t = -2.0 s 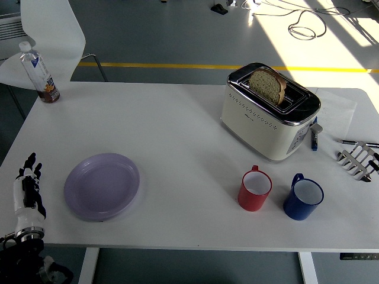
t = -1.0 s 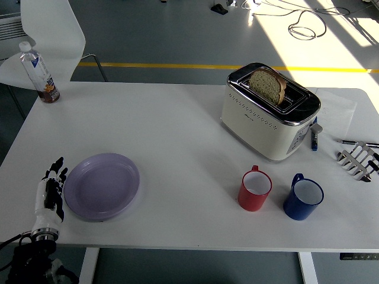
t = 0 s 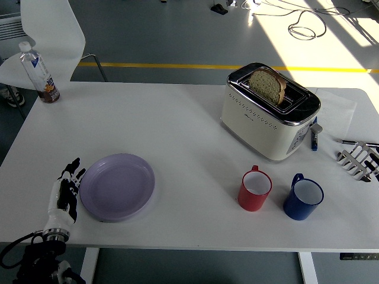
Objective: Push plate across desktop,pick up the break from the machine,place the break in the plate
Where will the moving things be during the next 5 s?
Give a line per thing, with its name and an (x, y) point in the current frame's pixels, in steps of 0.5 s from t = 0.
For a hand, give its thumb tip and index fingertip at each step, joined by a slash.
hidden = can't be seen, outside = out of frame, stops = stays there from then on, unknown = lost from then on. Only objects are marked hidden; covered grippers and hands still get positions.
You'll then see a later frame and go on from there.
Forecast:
purple plate: (117, 188) (140, 192) (159, 197) (172, 202) (183, 207) stops
left robot hand: (64, 172)/(78, 159) (85, 173)/(99, 160) (105, 168)/(118, 160) (115, 168)/(130, 161) (122, 171)/(138, 165) (107, 168)/(122, 162) (63, 159)/(75, 151) (43, 155)/(55, 146) stops
right robot hand: outside outside outside outside outside outside (374, 61)/(372, 46) (325, 58)/(331, 32) (278, 65)/(289, 35) (270, 79)/(279, 55) (263, 84)/(272, 65)

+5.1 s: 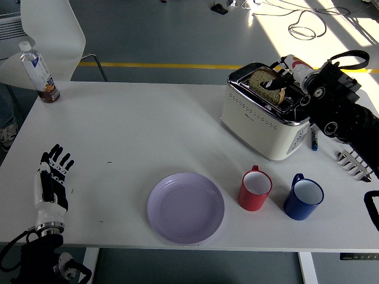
slice of bread: (266, 92) (264, 93) (264, 93) (264, 94) (268, 82) (273, 61) (273, 30) (214, 131) (200, 190) (187, 191) (189, 193)
left robot hand: (46, 154)/(58, 145) (43, 151)/(56, 142) (43, 149)/(55, 140) (42, 149)/(54, 140) (40, 148)/(53, 139) (39, 146)/(51, 137) (39, 148)/(51, 139) (40, 152)/(53, 143) (42, 156)/(54, 147) (42, 154)/(54, 144) (41, 151)/(54, 142)
right robot hand: (262, 84)/(271, 66) (254, 85)/(262, 67) (255, 82)/(261, 69) (257, 81)/(262, 70) (262, 65)/(266, 55) (268, 41)/(271, 30) (273, 3)/(277, 0) (205, 107)/(204, 99) (188, 169)/(185, 162) (178, 173)/(175, 165) (180, 173)/(170, 164)

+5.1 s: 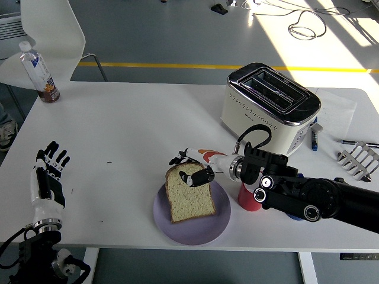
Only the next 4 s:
left robot hand: (41, 151)/(54, 142) (40, 151)/(53, 142) (38, 151)/(51, 142) (34, 151)/(48, 141) (31, 145)/(45, 135) (31, 143)/(45, 133) (32, 141)/(46, 132) (34, 138)/(50, 130) (41, 137)/(59, 131)
right robot hand: (181, 173)/(170, 163) (174, 146)/(165, 124) (224, 103)/(213, 76) (306, 70)/(289, 41) outside outside outside outside outside

